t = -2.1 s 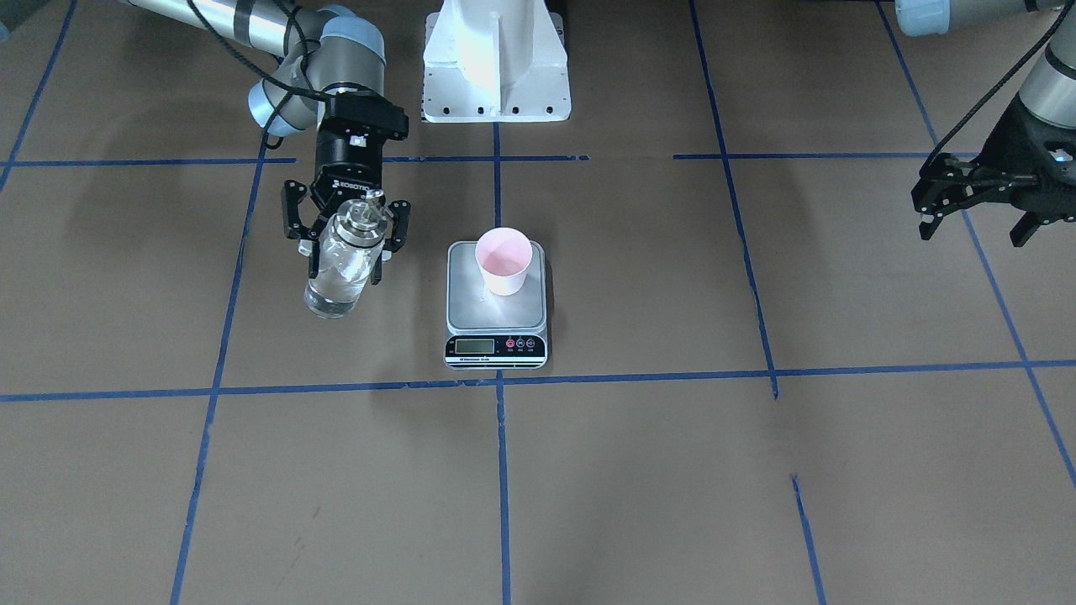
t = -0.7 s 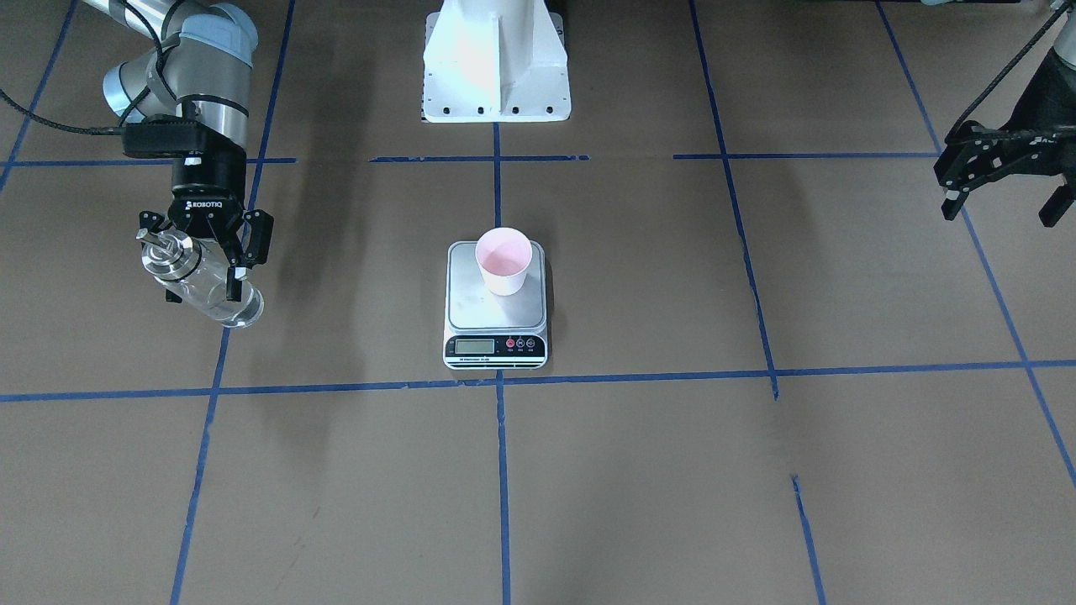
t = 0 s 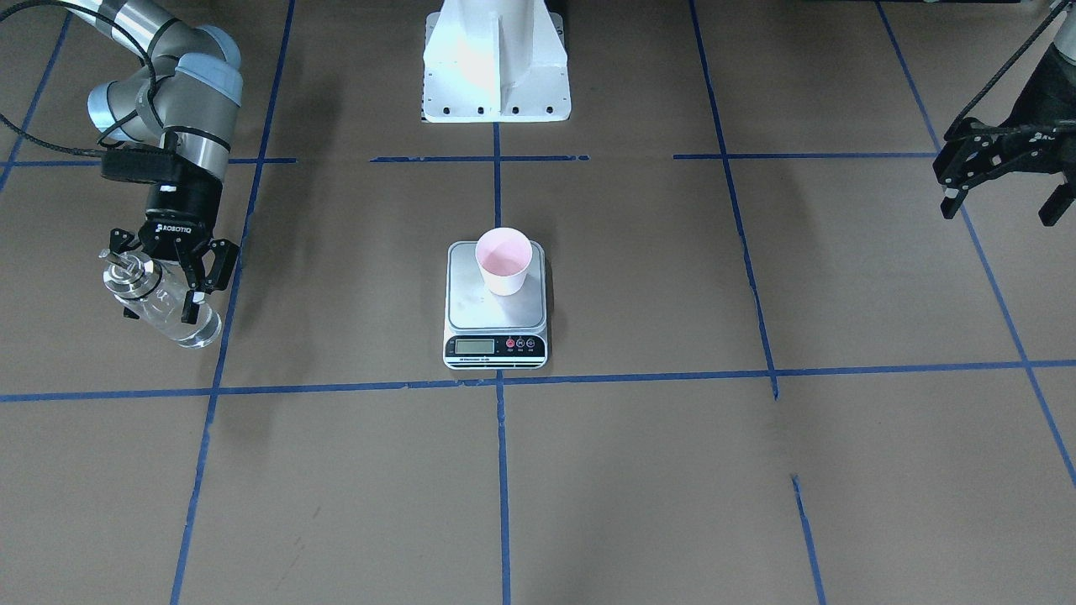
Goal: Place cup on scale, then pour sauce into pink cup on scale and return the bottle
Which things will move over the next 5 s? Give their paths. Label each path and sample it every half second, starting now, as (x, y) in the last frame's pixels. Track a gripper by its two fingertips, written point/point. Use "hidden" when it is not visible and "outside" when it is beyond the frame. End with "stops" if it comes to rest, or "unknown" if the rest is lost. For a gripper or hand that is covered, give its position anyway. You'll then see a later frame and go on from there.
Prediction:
clear glass bottle with metal spout: (163, 299) (174, 302) (190, 298) (194, 297) (194, 297) (190, 295) (191, 294) (192, 294) (194, 293) (200, 293) (209, 294)
robot's right gripper: (187, 323)/(136, 318) (196, 325)/(145, 321) (213, 321)/(165, 317) (222, 319)/(174, 316) (217, 319)/(170, 316) (214, 316)/(167, 313) (216, 315)/(169, 312) (215, 316)/(168, 313) (216, 316)/(169, 312) (223, 312)/(172, 309) (231, 309)/(165, 304)

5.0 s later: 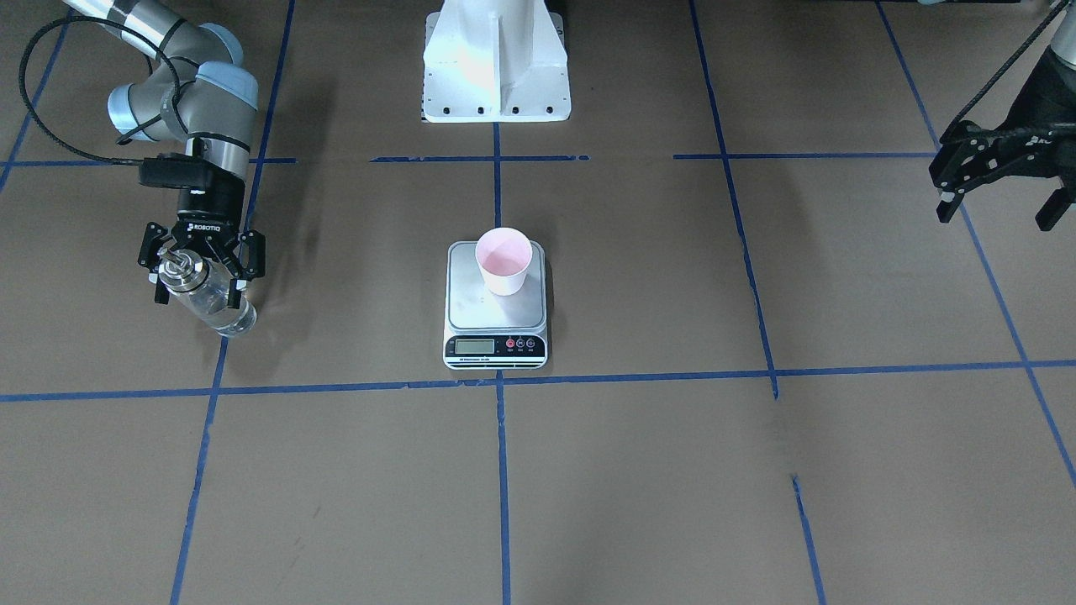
robot's right gripper: (231, 309)/(165, 304) (235, 306)/(169, 302) (240, 300)/(174, 296) (243, 290)/(177, 288) (245, 279)/(179, 277) (244, 258)/(177, 257) (237, 235)/(170, 236) (207, 206)/(136, 208) (175, 184)/(99, 187) (88, 212)/(0, 209) outside

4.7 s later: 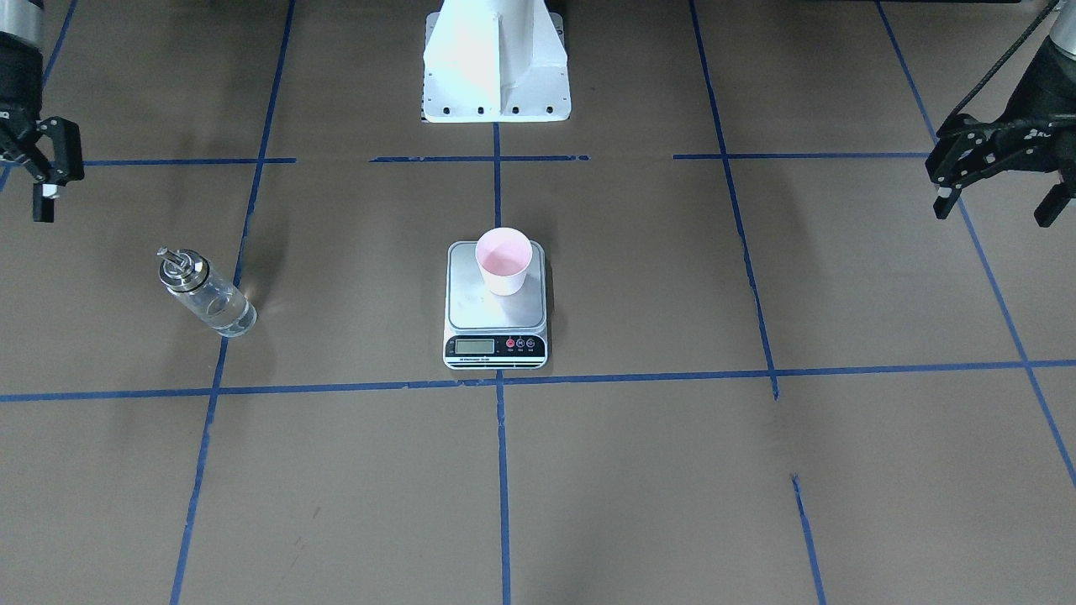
robot's left gripper: (1035, 222)/(941, 214) (1035, 222)/(940, 214) (1042, 222)/(946, 214) outside/(1039, 228) outside outside outside outside outside stops
robot's right gripper: (41, 223)/outside outside outside outside outside outside outside outside outside outside outside

